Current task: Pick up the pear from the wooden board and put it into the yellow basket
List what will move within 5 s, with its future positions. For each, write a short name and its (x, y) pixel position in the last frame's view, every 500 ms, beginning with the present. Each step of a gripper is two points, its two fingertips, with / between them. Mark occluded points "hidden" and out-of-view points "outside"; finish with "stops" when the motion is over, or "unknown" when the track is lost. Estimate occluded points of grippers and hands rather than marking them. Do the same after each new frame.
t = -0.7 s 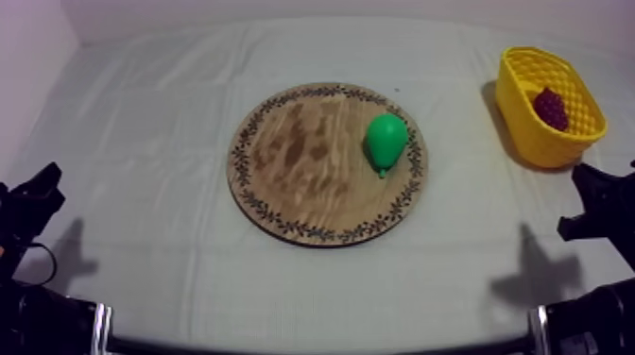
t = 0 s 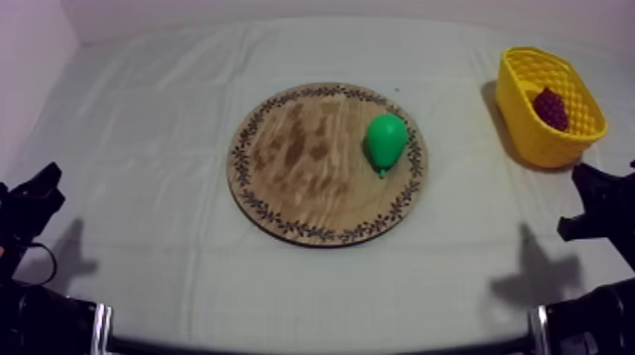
green toy pear: (386, 142) (386, 142) (386, 142) (386, 142) (386, 142) (386, 142) (386, 142) (386, 142) (386, 142) (397, 134) (462, 94)
robot's right gripper: (581, 173)/(582, 173) (581, 167)/(582, 166) (577, 102)/(578, 101) (489, 28)/(490, 28) (419, 26)/(419, 26) (399, 77)/(400, 76) (368, 90)/(433, 71) (364, 114)/(424, 97) (368, 144)/(424, 127) (370, 143)/(407, 131) (435, 74)/(471, 64)

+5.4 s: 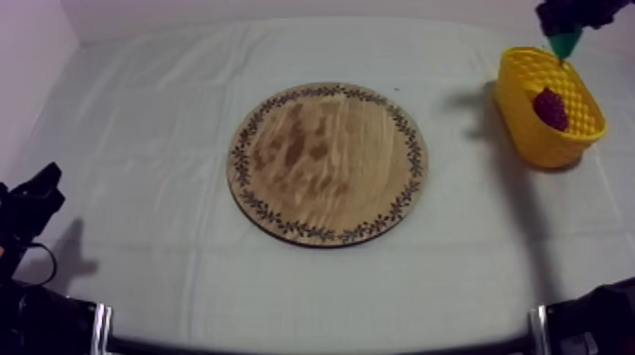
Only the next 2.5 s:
green toy pear: (564, 35) (580, 83) (548, 117) (540, 124) stops
robot's right gripper: (546, 28)/(579, 21) (563, 79)/(594, 72) (525, 88)/(569, 81) (547, 71)/(591, 66) (577, 87)/(617, 83) (577, 161)/(597, 157)

